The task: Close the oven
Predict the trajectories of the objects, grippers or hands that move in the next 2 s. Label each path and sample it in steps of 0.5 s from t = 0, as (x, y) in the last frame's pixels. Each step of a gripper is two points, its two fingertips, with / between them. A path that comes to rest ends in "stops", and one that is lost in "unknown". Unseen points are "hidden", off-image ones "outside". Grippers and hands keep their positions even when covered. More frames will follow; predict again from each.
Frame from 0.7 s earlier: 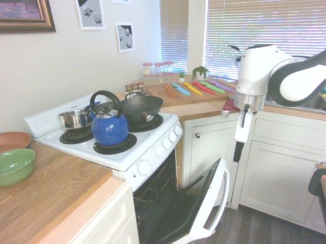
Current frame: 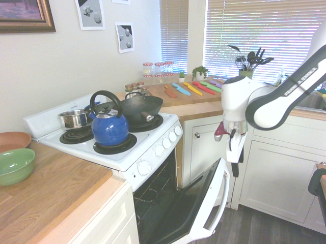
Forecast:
white oven door with glass window: (189, 209) (189, 209) (189, 209) (187, 209) (175, 208)
robot gripper: (236, 177)/(241, 163) (231, 194)/(237, 181) (230, 208)/(233, 195) (216, 212)/(220, 200) (193, 209)/(200, 196)

